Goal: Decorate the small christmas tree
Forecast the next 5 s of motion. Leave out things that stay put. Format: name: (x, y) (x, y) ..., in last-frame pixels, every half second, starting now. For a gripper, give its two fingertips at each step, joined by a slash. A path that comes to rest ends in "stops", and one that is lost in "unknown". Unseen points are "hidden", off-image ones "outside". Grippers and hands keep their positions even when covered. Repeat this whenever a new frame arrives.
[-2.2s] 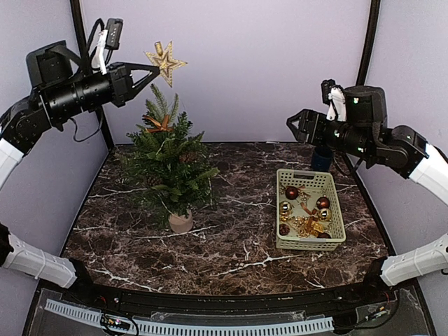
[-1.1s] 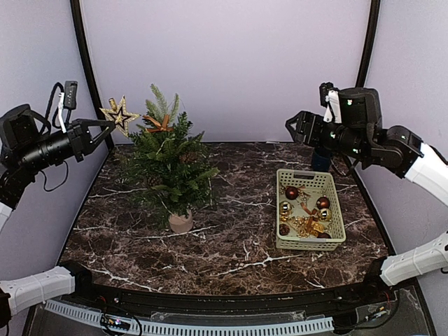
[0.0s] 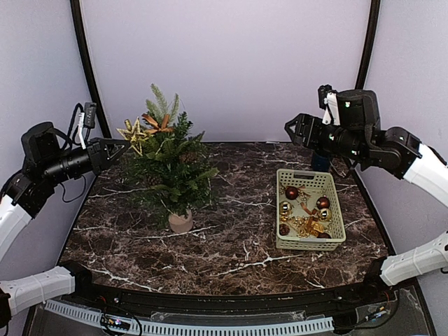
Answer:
gold star tree topper: (135, 134) (138, 139) (141, 143) stops
brown pine cone: (153, 181) (154, 180) (155, 179) (154, 180) hidden (137, 288) (130, 307) (125, 321) stops
robot's left gripper: (129, 143)/(129, 143) (133, 150)/(133, 150) (136, 151)/(136, 151) (134, 153)/(136, 154) (130, 155)/(136, 157) (121, 158)/(130, 163) (115, 161)/(125, 163) (113, 183)/(124, 180) (111, 193)/(125, 187) (95, 174)/(110, 170) (93, 167)/(109, 167)
robot's right gripper: (286, 126)/(309, 133) (284, 127)/(307, 134) (282, 130)/(305, 136) (281, 130)/(304, 136) (280, 130)/(303, 136) (280, 130)/(303, 137) (277, 137)/(299, 142) (278, 163)/(298, 165) (298, 183)/(317, 186) (304, 197)/(317, 198) (302, 195)/(308, 195)

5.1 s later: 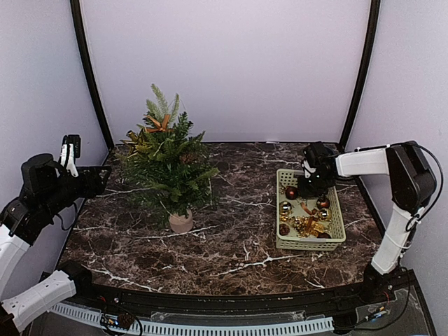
gold berry sprig: (305, 197) (312, 190) (319, 183) (282, 182) (214, 185) (174, 185) (169, 181) (169, 180) stops
robot's left gripper: (94, 169)/(110, 168) (95, 169)/(112, 169) (96, 171)/(113, 171) (98, 172)/(115, 174) (99, 172)/(116, 174) (98, 172)/(115, 174) (98, 172)/(115, 174) (120, 174)/(133, 180) (130, 182)/(139, 189) (135, 190)/(140, 194) (141, 195)/(144, 198)
robot's right gripper: (301, 194)/(306, 194) (302, 195)/(303, 195) (312, 175)/(312, 175) (277, 174)/(278, 174) (208, 173)/(208, 173) (168, 179)/(169, 179) (167, 171)/(168, 171) (169, 175)/(169, 175) (169, 171)/(170, 171) (167, 165)/(167, 165) (164, 165)/(165, 165)

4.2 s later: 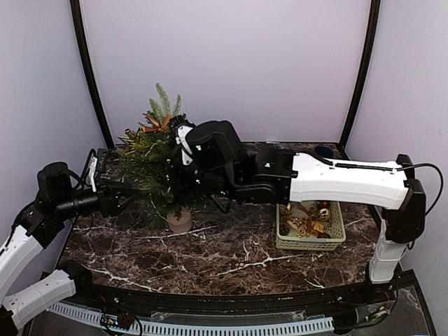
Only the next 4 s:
gold berry sprig: (169, 176) (167, 177) (166, 177) (164, 178) (164, 181) (165, 184) stops
robot's left gripper: (132, 187)/(139, 192) (136, 191)/(140, 194) (144, 198)/(145, 199) (144, 198)/(145, 199) (144, 198)/(144, 198) (141, 196)/(144, 199) (123, 186)/(132, 191) (107, 174)/(122, 174) (81, 160)/(98, 153)
robot's right gripper: (168, 168)/(169, 168) (166, 164)/(167, 163) (165, 167)/(166, 167) (164, 171)/(167, 170) (162, 167)/(171, 165) (158, 167)/(172, 163) (182, 175)/(207, 166) (271, 152)/(296, 154) (318, 155)/(340, 161)

